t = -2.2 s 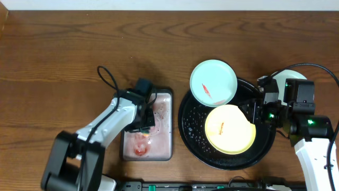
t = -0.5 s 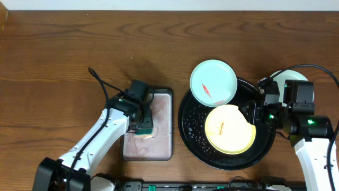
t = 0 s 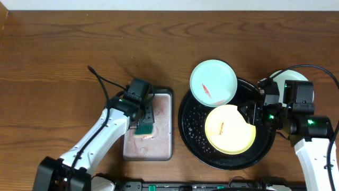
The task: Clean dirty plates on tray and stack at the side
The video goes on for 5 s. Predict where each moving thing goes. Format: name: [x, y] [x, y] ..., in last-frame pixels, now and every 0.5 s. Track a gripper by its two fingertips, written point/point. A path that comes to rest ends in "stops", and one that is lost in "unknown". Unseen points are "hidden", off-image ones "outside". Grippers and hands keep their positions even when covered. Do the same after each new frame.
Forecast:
green and yellow sponge: [145, 129] [145, 127] [146, 123] [167, 123] [191, 119] [209, 119] [207, 119] [206, 119] [205, 121] [204, 119] [215, 125]
yellow plate: [230, 129] [230, 129] [230, 129] [228, 129] [220, 121] [215, 121] [214, 121] [213, 121] stops
pale green plate: [213, 83] [213, 83] [213, 83] [213, 83] [211, 70] [208, 68] stops
robot's left gripper: [136, 118]/[149, 116] [143, 120]/[144, 120] [145, 114]/[146, 114] [167, 118]/[168, 118] [195, 119]/[196, 119] [209, 118]/[211, 119] [208, 114]/[209, 114] [209, 118]/[210, 118] [197, 114]/[198, 114] [206, 112]/[207, 112] [217, 122]/[218, 122]
robot's right gripper: [238, 108]/[248, 108] [239, 110]/[248, 110] [258, 118]/[264, 120] [248, 124]/[250, 125] [243, 124]/[243, 124] [236, 122]/[239, 123] [233, 121]/[238, 121] [234, 121]/[234, 121] stops

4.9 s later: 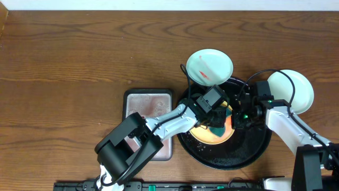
green and yellow sponge: [219, 124] [201, 126] [202, 121] [213, 125] [202, 120] [177, 122] [153, 124] [147, 126] stops
yellow plate: [211, 121] [210, 122] [209, 121] [210, 123] [211, 123] [213, 121] [215, 119] [221, 112] [225, 104] [231, 100] [232, 99]
robot's left gripper: [221, 122]/[222, 122] [190, 119]/[191, 119] [200, 114]/[202, 114] [214, 122]/[216, 122] [190, 115]/[191, 116] [173, 101]/[175, 102] [142, 113]/[152, 112] [137, 107]/[159, 104] stops
robot's right gripper: [233, 124]/[233, 124] [233, 124]/[233, 124] [232, 125]/[232, 125] [233, 124]/[233, 124] [233, 124]/[233, 124] [233, 121]/[233, 121] [239, 118]/[239, 118] [247, 110]/[247, 110] [247, 105]/[247, 105] [249, 102]/[249, 102] [247, 101]/[247, 101]

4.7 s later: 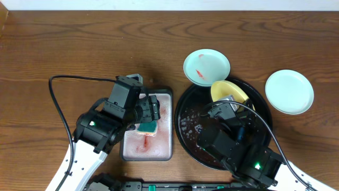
yellow plate: [232, 99] [233, 99] [233, 99] [233, 99] [247, 98] [262, 97] [277, 94] [289, 91] stops
pale green plate: [207, 67] [207, 67] [207, 67] [207, 67] [207, 67] [207, 67] [207, 67] [207, 67] [207, 67] [218, 75] [236, 89]
robot's right gripper: [248, 101]/[248, 101] [247, 101]/[247, 101] [247, 100]/[247, 100] [247, 100]/[247, 100] [249, 99]/[249, 99] [277, 101]/[277, 101] [313, 103]/[313, 103] [290, 72]/[309, 86] [214, 71]/[230, 72] [215, 82]/[220, 85] [222, 98]/[229, 100]

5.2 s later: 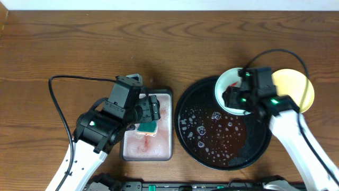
pale green plate: [239, 91] [239, 91] [238, 93] [232, 102] [226, 111] [222, 117] stops
robot's left gripper: [135, 106]/[158, 103] [135, 106]/[158, 103] [135, 106]/[158, 103] [135, 106]/[158, 103] [135, 106]/[158, 103] [130, 110]/[150, 107] [148, 129]/[151, 129] [140, 121]/[154, 120] [143, 113]/[148, 113] [137, 114]/[153, 113] [146, 120]/[151, 120]
robot's right gripper: [224, 95]/[236, 97] [256, 107]/[267, 114] [254, 108]/[254, 108] [251, 113]/[251, 113] [243, 117]/[250, 117] [236, 105]/[244, 104] stops

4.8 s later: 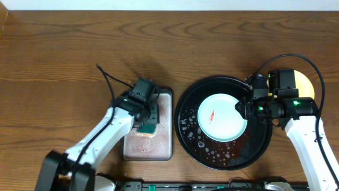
green and yellow sponge: [147, 127] [148, 122] [162, 113] [191, 107] [206, 115] [204, 120] [211, 116] [214, 120] [200, 124] [192, 123] [191, 119]
pale green plate: [222, 117] [222, 117] [222, 117] [221, 117] [219, 116] [217, 116] [214, 116] [211, 118] [207, 120] [205, 120] [205, 118]
robot's left gripper: [141, 116]/[156, 115] [147, 121]/[148, 121] [158, 104]/[160, 104] [192, 101]/[193, 101] [212, 114]/[213, 115] [201, 115]/[202, 115] [211, 110]/[212, 110] [217, 115]/[218, 115] [198, 124]/[199, 124] [197, 115]/[198, 115] [216, 126]/[218, 126]
robot's right gripper: [236, 107]/[242, 106] [240, 106]/[247, 106] [247, 114]/[254, 117] [242, 117]/[242, 117] [241, 114]/[241, 114] [238, 113]/[238, 113] [234, 113]/[234, 113] [233, 114]/[233, 114] [227, 117]/[227, 117] stops

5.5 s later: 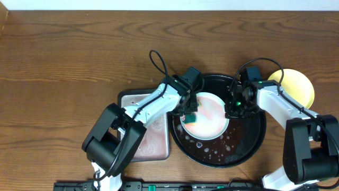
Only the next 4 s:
green and yellow sponge: [190, 115] [168, 115] [150, 118] [142, 132] stops
pale green plate: [204, 116] [204, 116] [205, 115] [209, 111] [214, 106] [220, 100] [224, 97] [225, 96] [226, 95]
robot's left gripper: [186, 111]/[187, 111] [178, 106]/[180, 106] [145, 110]/[146, 109] [135, 119]/[153, 116] [134, 117]/[156, 113] stops
robot's right gripper: [227, 116]/[227, 116] [227, 116]/[227, 116] [227, 113]/[227, 113] [233, 104]/[233, 104] [247, 100]/[247, 100] [241, 99]/[241, 99] [243, 97]/[243, 97] stops

